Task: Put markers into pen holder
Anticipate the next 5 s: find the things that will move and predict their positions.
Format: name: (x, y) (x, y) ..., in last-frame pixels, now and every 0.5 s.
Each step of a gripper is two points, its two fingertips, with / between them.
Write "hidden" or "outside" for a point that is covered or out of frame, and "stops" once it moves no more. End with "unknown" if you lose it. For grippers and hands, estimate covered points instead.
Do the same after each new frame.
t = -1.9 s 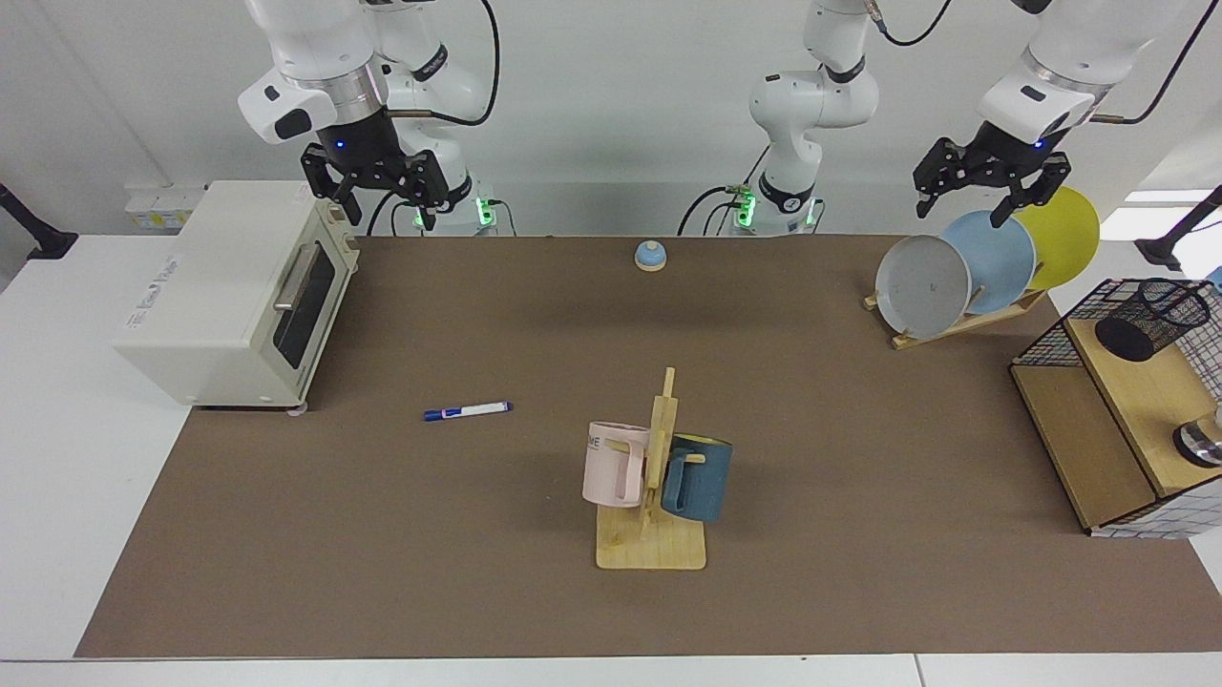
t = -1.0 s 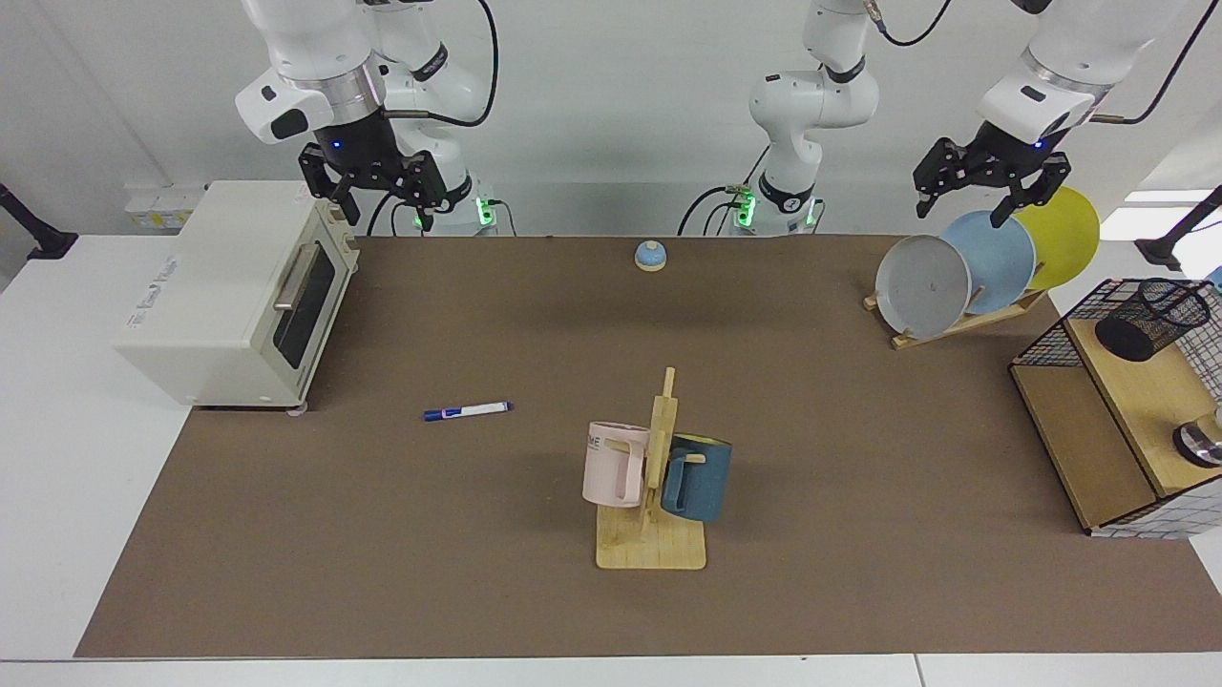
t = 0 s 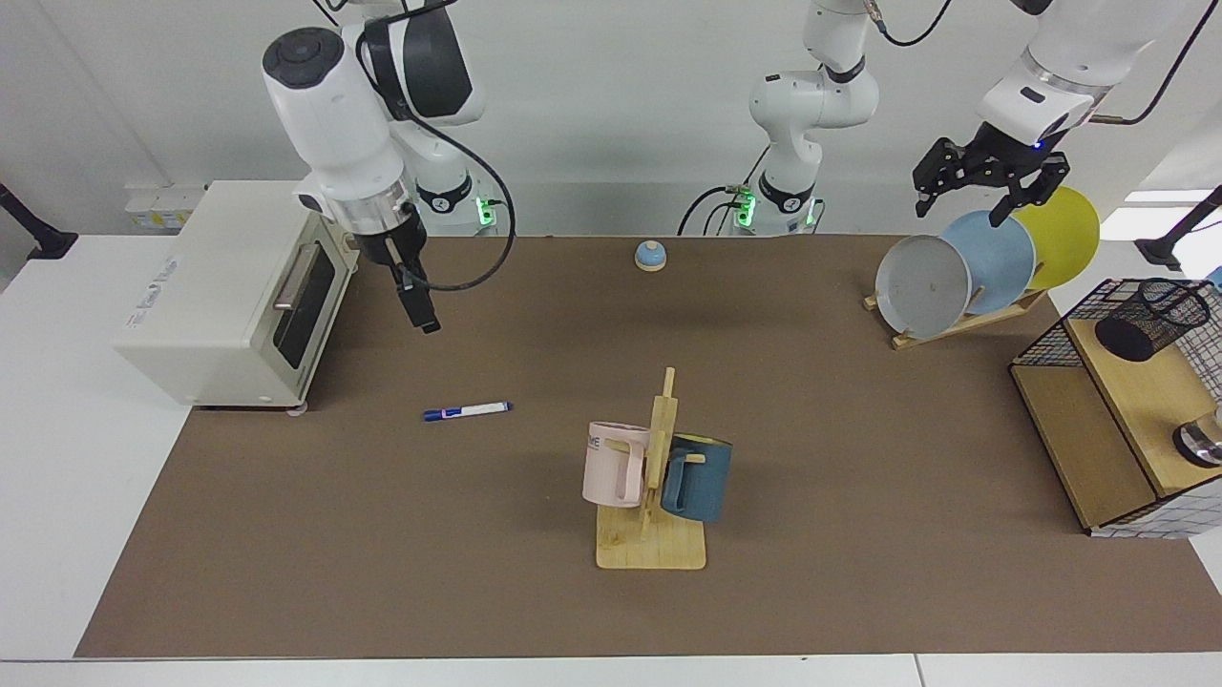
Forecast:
white marker with blue cap: (468, 410) (468, 410) (468, 410) (468, 410) (468, 410) (468, 410) (468, 410) (458, 365) (487, 283) (550, 221) (626, 211)
left gripper: (410, 302)/(431, 332) (433, 376)/(444, 404) (450, 395)/(458, 422) (449, 406)/(457, 433) (447, 408)/(455, 435) (453, 410)/(458, 423) (454, 409)/(458, 418) (448, 364)/(452, 375) (474, 283)/(478, 294) (540, 221)/(544, 232) (618, 210)/(621, 221)
right gripper: (920, 216)/(995, 225) (920, 213)/(995, 223) (919, 211)/(993, 220) (916, 210)/(989, 219) (913, 210)/(986, 219) (913, 210)/(985, 219) (916, 208)/(989, 218) (910, 206)/(983, 218) (900, 206)/(973, 218) (874, 201)/(942, 222) (850, 189)/(899, 231)

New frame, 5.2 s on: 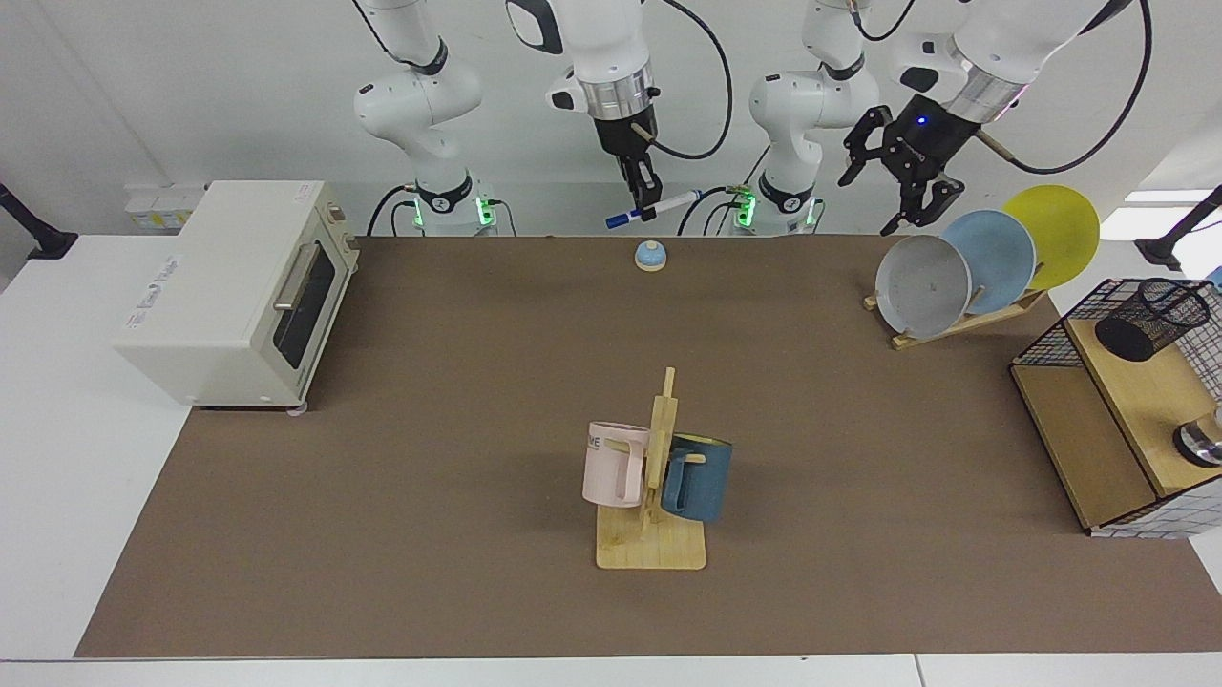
white marker with blue cap: (653, 208) (685, 240) (697, 242) stops
left gripper: (645, 206)/(647, 218) (677, 238)/(679, 250) (689, 240)/(691, 252) (700, 243)/(702, 255) (703, 244)/(705, 256) (704, 244)/(706, 256) (702, 244)/(704, 255) (700, 242)/(702, 253) (696, 240)/(698, 251) (694, 237)/(697, 250) (689, 230)/(697, 252)
right gripper: (842, 185)/(884, 235) (759, 194)/(790, 237) (734, 206)/(753, 244) (727, 211)/(744, 245) (721, 215)/(734, 247) (716, 219)/(727, 248) (717, 226)/(725, 247) stops

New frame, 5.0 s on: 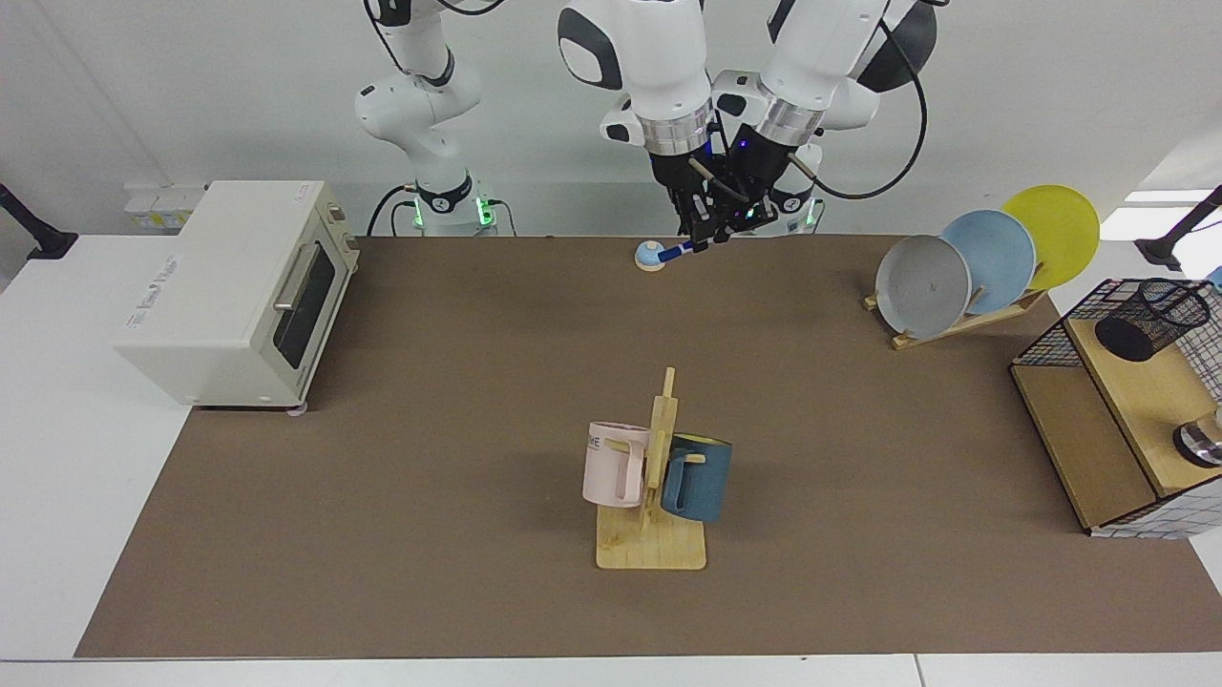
white marker with blue cap: (703, 242) (713, 248) (731, 250) (760, 249) (819, 244) (902, 235) (1024, 226) (1159, 220) (1220, 227) hidden hidden
left gripper: (689, 231)/(697, 252) (610, 218)/(644, 254) (501, 221)/(560, 242) (441, 217)/(514, 221) (392, 216)/(467, 216) (369, 219)/(446, 218) (364, 219)/(440, 219) (357, 219)/(433, 221) (357, 219)/(434, 223) (363, 219)/(439, 223) (370, 219)/(447, 221)
right gripper: (716, 231)/(720, 240) (728, 236)/(733, 246) (746, 237)/(752, 247) (775, 234)/(782, 242) (832, 226)/(841, 233) (915, 211)/(926, 215) (1041, 200)/(1052, 203) (1178, 193)/(1189, 197) outside outside outside

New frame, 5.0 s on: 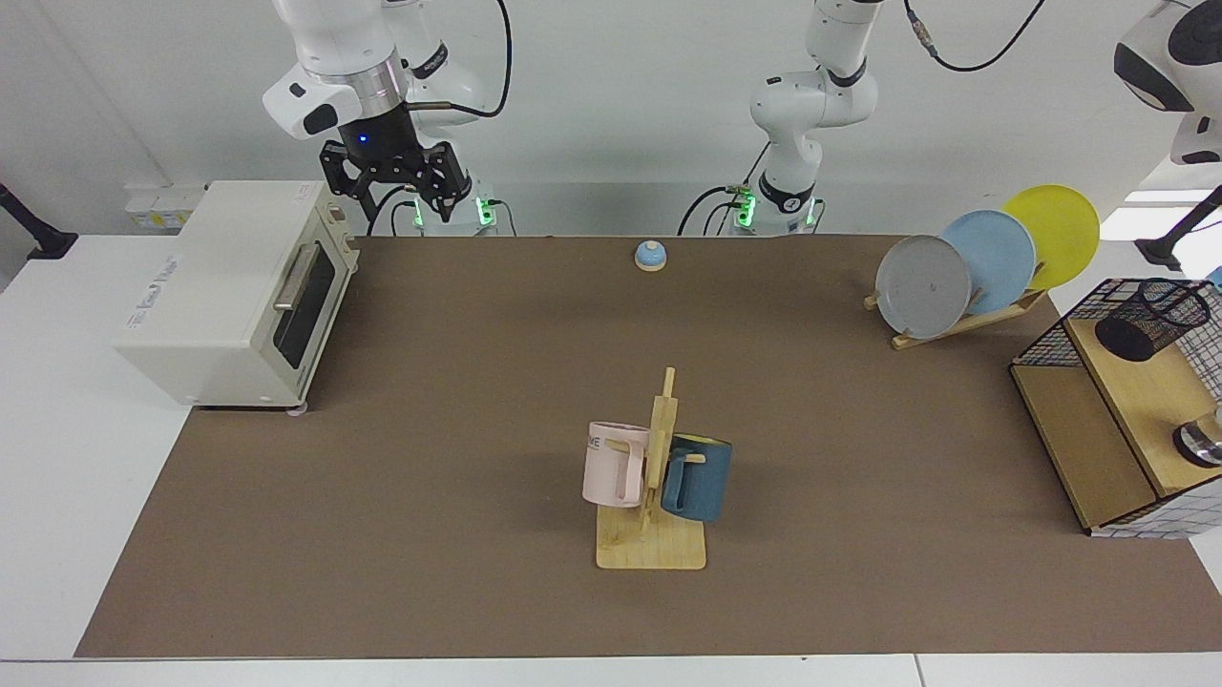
white marker with blue cap: hidden hidden (1220, 286) (1207, 294) (1196, 300) (1175, 314) (1162, 322) (1161, 322) (1161, 324) (1169, 321) (1170, 321)
right gripper: outside outside outside outside (1214, 284)/(1220, 294) (1201, 295)/(1208, 304) (1189, 303)/(1197, 312) (1188, 303)/(1195, 313) (1176, 297)/(1207, 319) (1170, 292)/(1216, 318) (1168, 278)/(1218, 305)

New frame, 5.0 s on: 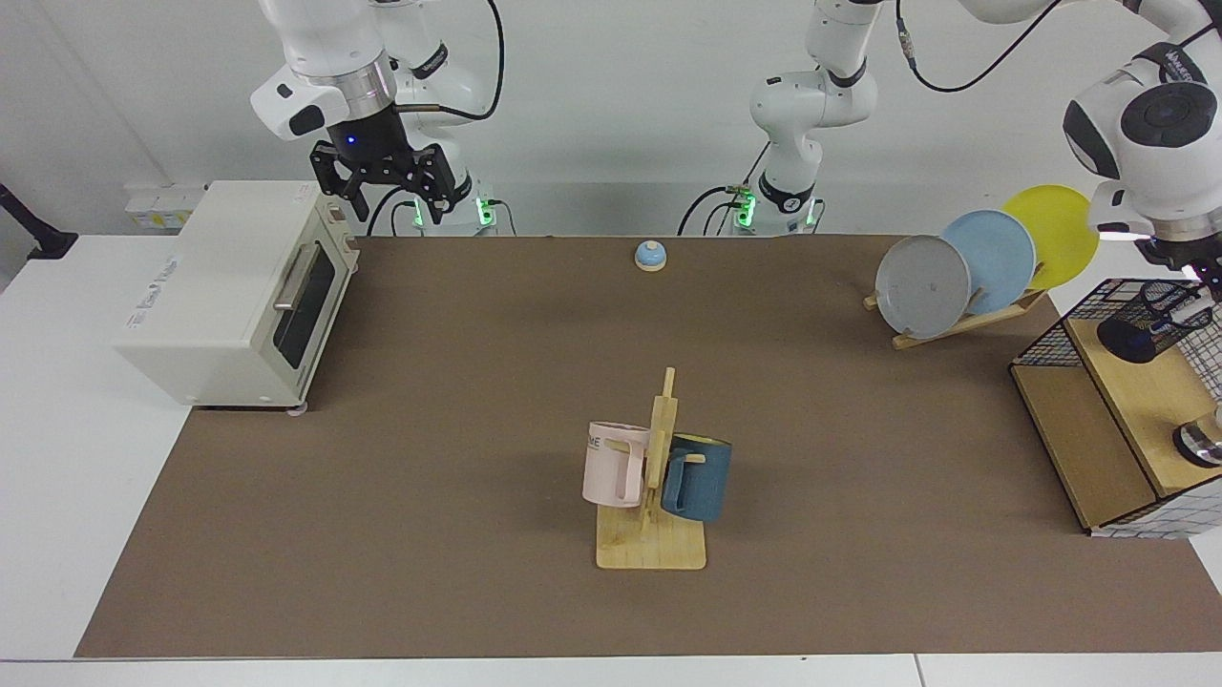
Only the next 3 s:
right gripper: (1169, 279)/(1218, 305) (1109, 248)/(1175, 281) (1031, 232)/(1105, 260) (954, 225)/(1031, 242) (935, 222)/(1015, 237) stops

